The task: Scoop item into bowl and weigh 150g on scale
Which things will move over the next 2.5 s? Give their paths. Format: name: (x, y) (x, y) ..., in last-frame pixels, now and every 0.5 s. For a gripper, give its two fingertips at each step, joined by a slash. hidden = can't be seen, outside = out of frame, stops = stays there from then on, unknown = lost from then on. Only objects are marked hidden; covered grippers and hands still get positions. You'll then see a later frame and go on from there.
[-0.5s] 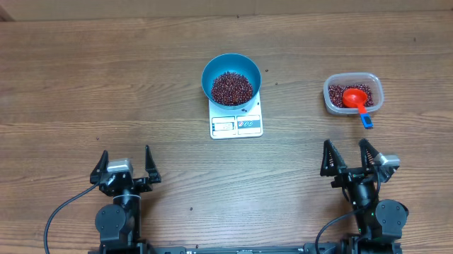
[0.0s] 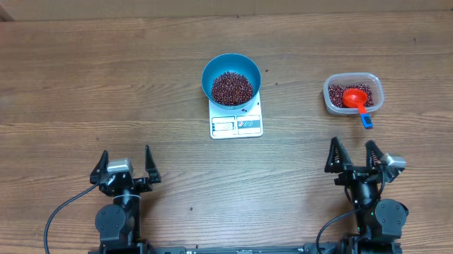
robot's right gripper: (335, 140)/(368, 142) (325, 142)/(360, 141) stops

